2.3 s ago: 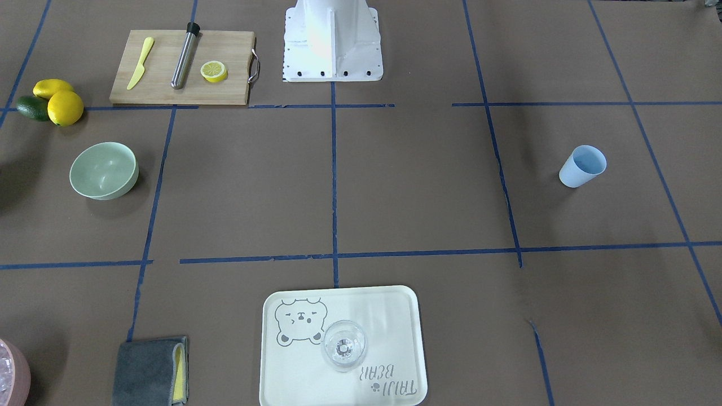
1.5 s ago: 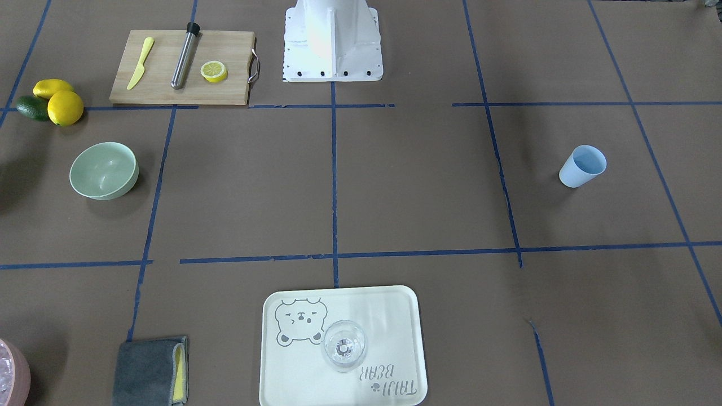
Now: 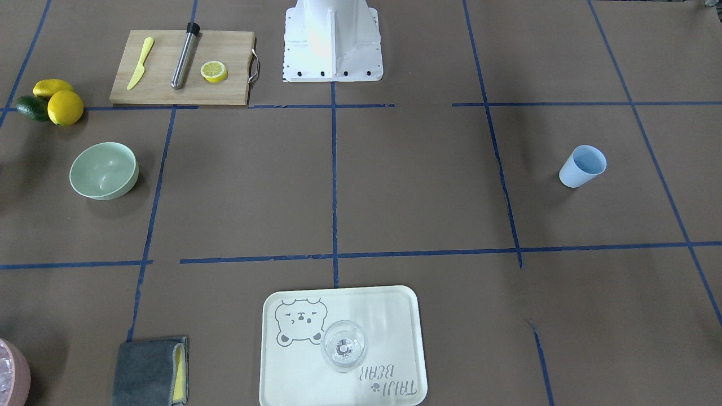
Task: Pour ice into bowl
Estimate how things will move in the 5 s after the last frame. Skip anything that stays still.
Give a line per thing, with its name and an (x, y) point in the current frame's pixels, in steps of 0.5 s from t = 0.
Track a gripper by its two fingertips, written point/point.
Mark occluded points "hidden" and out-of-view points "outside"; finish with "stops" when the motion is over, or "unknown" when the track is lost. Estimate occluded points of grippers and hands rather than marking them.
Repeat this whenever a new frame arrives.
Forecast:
green bowl: (104, 170) (104, 170) (104, 170) (113, 168) (147, 159) (200, 154) (288, 155) (329, 161) (351, 170) (372, 178) (379, 180)
robot's right gripper: (16, 171)/outside (85, 174)/(43, 182) (95, 173)/(61, 179) (91, 172)/(82, 174) (107, 163)/(105, 163) (166, 164)/(164, 164) (256, 158)/(254, 158) (333, 174)/(331, 174) (347, 185)/(345, 185) (357, 189)/(335, 189) (321, 193)/(277, 195)

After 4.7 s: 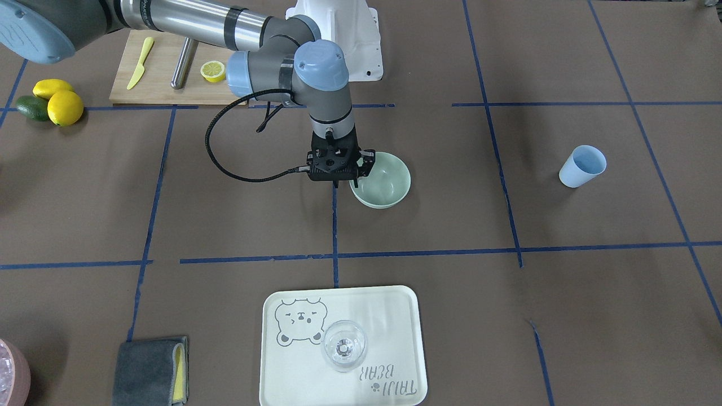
robot's left gripper: outside outside outside outside outside/(700, 149) (690, 171)/(642, 155) (675, 150)/(631, 139) (652, 146)/(611, 139) (629, 144)/(589, 139) (608, 152)/(570, 148) (604, 159)/(567, 156)
robot's right gripper: (357, 190)/(322, 191) (289, 194)/(243, 197) (135, 209)/(80, 222) outside outside outside outside outside outside stops

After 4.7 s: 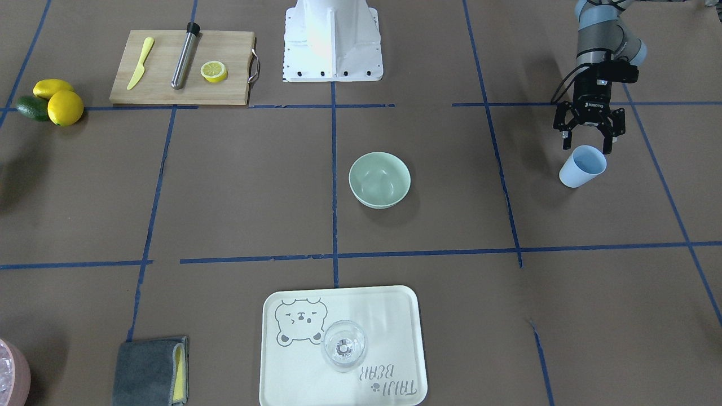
light blue cup: (582, 166) (582, 166) (582, 166) (582, 166) (583, 167) (585, 168) (585, 168) (578, 166) (568, 164) (525, 167) (482, 169)
robot's left gripper: (606, 154)/(568, 150) (603, 160)/(566, 157) (602, 163)/(565, 160) (600, 167)/(564, 165) (601, 177)/(565, 175) (598, 182)/(562, 181) (595, 185)/(562, 184) (581, 184)/(555, 182) (568, 183)/(538, 179) (525, 186)/(494, 180) (486, 195)/(458, 191)

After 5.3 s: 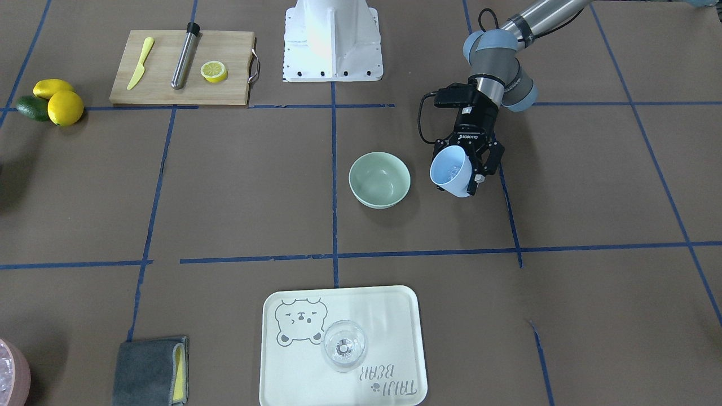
light blue cup: (452, 171) (438, 167) (424, 163) (418, 161) (419, 162) (419, 162) (420, 163) (455, 172) (507, 184) (554, 191) (584, 185)
robot's left gripper: (466, 195)/(440, 191) (458, 196)/(435, 195) (437, 179)/(426, 186) (423, 175)/(420, 183) (419, 174)/(424, 184) (416, 174)/(426, 185) (417, 173)/(426, 185) (439, 189)/(434, 199) (500, 219)/(481, 220) (573, 218)/(538, 208) (614, 206)/(579, 198)

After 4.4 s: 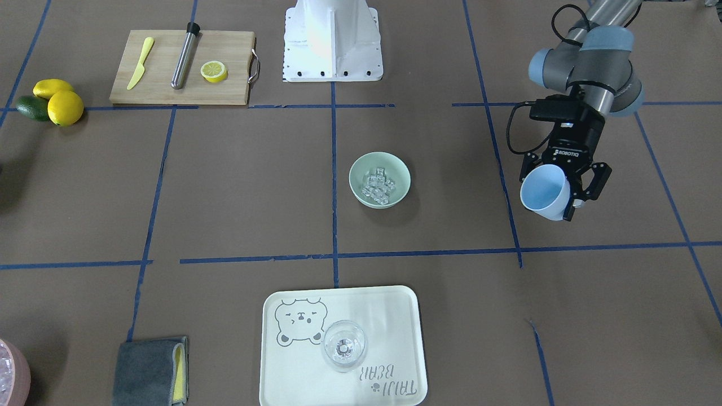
light blue cup: (547, 193) (577, 186) (607, 180) (626, 174) (614, 172) (602, 171) (591, 169) stops
robot's left gripper: (563, 220)/(530, 212) (603, 209)/(568, 199) (643, 201)/(611, 195) (616, 193)/(587, 190) (602, 192)/(574, 188) (598, 188)/(571, 186) (595, 189)/(569, 186) (594, 188)/(564, 185) (598, 185)/(561, 181) (604, 183)/(566, 180) (606, 182)/(568, 178)

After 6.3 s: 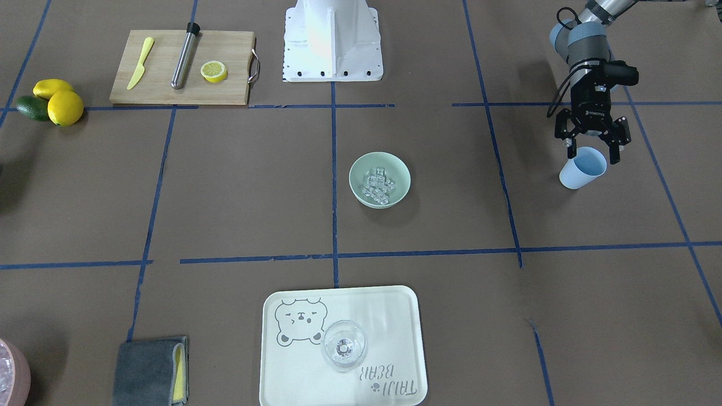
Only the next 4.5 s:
robot's left gripper: (615, 163)/(575, 159) (613, 171)/(568, 163) (648, 198)/(597, 188) outside/(691, 207) outside outside outside stops
robot's right gripper: outside outside outside outside outside outside (67, 125)/(21, 143) (245, 130)/(204, 144) (345, 162)/(302, 166) (372, 186)/(334, 187)

